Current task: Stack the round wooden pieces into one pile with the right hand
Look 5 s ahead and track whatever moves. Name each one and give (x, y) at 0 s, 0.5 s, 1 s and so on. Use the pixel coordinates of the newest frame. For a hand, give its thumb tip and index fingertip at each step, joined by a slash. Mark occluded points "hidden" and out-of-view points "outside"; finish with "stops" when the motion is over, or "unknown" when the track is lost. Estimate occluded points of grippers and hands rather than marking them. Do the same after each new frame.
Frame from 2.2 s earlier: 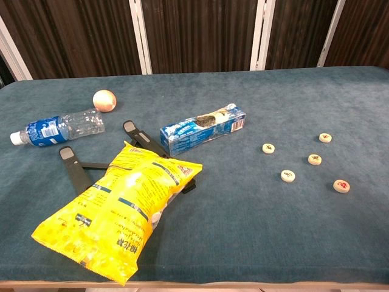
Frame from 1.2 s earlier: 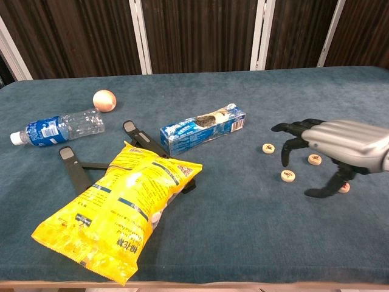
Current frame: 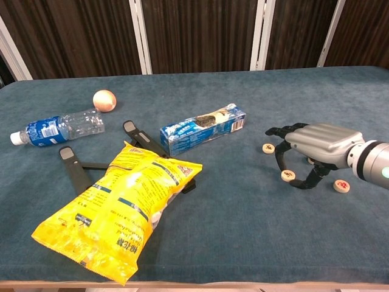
round wooden piece with black character: (288, 176) (308, 153) (317, 155) stops
silver and black robot hand: (291, 182)/(284, 170) (309, 160)/(304, 148) (319, 161)/(313, 150) (320, 159)/(310, 148) (325, 157)/(310, 140) (327, 164)/(313, 147) (325, 159)/(310, 142) (292, 154)/(279, 134) (267, 156)/(260, 141) (269, 154)/(263, 142) (269, 151)/(265, 142)

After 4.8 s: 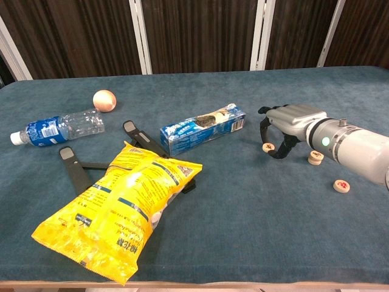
round wooden piece with black character: (269, 148) (271, 145) (321, 145) (321, 150) (320, 151) (318, 153) stops
round wooden piece with red character: (342, 186) (342, 186) (342, 186) (342, 186) (342, 186) (342, 186) (342, 186) (342, 186) (342, 187) (341, 187) (331, 157)
silver and black robot hand: (269, 152)/(266, 143) (272, 150)/(268, 141) (324, 151)/(316, 140) (324, 155)/(316, 144) (324, 156)/(315, 144) (327, 159)/(312, 144) (341, 177)/(322, 160) (350, 186)/(334, 171) (351, 193)/(337, 181) (346, 193)/(335, 182) (336, 163)/(326, 151)

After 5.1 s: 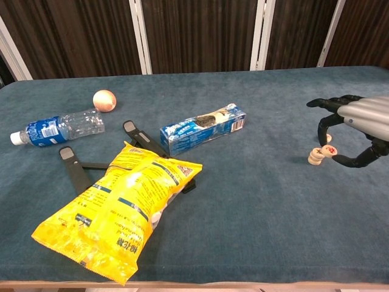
round wooden piece with red character: (325, 138) (325, 138) (325, 138) (325, 138) (325, 138) (325, 138) (325, 138) (328, 139) (324, 128) (335, 136) (329, 144)
silver and black robot hand: (334, 157)/(324, 145) (327, 151)/(319, 141) (326, 153)/(318, 143) (333, 147)/(322, 135) (335, 142)/(323, 128) (330, 140)/(321, 126) (325, 144)/(320, 133) (326, 145)/(323, 135) (323, 133)/(318, 124) (335, 143)/(328, 133) (329, 151)/(322, 141)

